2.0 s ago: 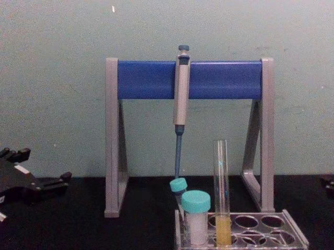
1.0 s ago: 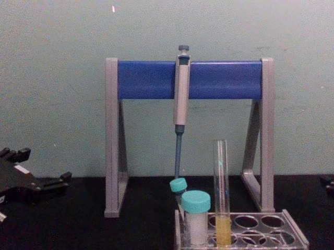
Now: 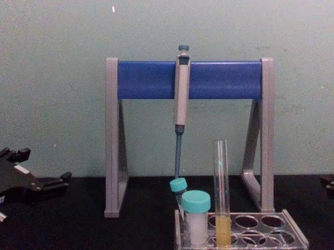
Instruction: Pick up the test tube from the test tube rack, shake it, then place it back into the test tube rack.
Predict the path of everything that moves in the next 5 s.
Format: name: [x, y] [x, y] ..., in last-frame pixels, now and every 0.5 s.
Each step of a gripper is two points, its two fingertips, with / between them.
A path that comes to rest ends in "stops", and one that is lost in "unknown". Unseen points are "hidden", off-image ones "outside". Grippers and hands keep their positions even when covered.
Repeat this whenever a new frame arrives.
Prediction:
robot's right gripper: [325, 179]/outside [325, 179]/outside [325, 179]/outside [325, 184]/outside [306, 191]/outside [259, 197]/[296, 179] [230, 188]/[265, 175] [209, 183]/[244, 170] [200, 185]/[234, 172] [200, 185]/[234, 172] [207, 182]/[227, 174]

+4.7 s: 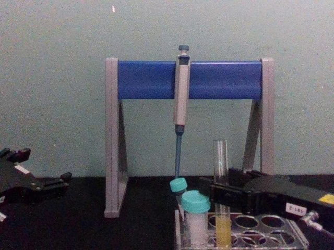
glass test tube with yellow liquid: [222, 198] [227, 197] [229, 197] [229, 197] [224, 195] [220, 178] [224, 146] [232, 118] [246, 117] [249, 120] [226, 127]
robot's right gripper: [202, 184]/[232, 173] [211, 181]/[224, 175] [214, 179]/[223, 176] [214, 180]/[223, 176] [209, 180]/[217, 177] [203, 161]/[212, 156] [205, 112]/[215, 108] [215, 93]/[224, 90] [229, 90]/[238, 87] [257, 97]/[266, 94] [211, 97]/[220, 95]

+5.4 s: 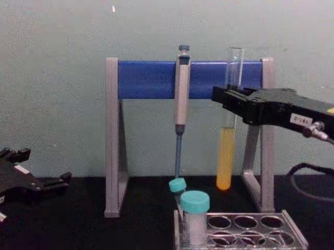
glass test tube with yellow liquid: [230, 118] [243, 116] [269, 120] [260, 142] [249, 135] [244, 130] [249, 129] [275, 130] [254, 141] [231, 130] [257, 123]
robot's right gripper: [217, 91]/[226, 89] [229, 89]/[238, 87] [255, 94]/[264, 91] [245, 111]/[255, 109] [218, 106]/[227, 104] [235, 104]/[243, 102] [237, 102]/[246, 100] [260, 100]/[269, 97] [246, 113]/[256, 110] [217, 102]/[226, 99] [244, 96]/[253, 94]

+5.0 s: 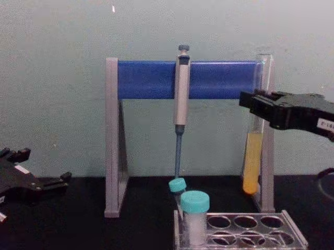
glass test tube with yellow liquid: [257, 123] [259, 121] [258, 119] [255, 119] [245, 134] [237, 160] [232, 164] [228, 171] [227, 183] [227, 193] [226, 198]
robot's right gripper: [244, 96]/[253, 94] [246, 94]/[255, 92] [246, 92]/[255, 90] [242, 89]/[250, 86] [228, 103]/[235, 99] [220, 129]/[227, 125] [217, 134]/[225, 129] [213, 140]/[220, 135] [211, 161]/[218, 156] [212, 174]/[219, 169] [210, 184]/[218, 179]

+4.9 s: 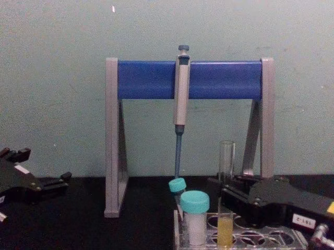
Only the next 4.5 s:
glass test tube with yellow liquid: [226, 198] [225, 198] [217, 198] stops
robot's right gripper: [211, 183]/[218, 178] [210, 184]/[217, 179] [204, 187]/[219, 176] [197, 193]/[227, 172] [197, 192]/[227, 171] [204, 128]/[238, 109] [291, 105]/outside [314, 182]/outside [311, 222]/outside [309, 222]/outside

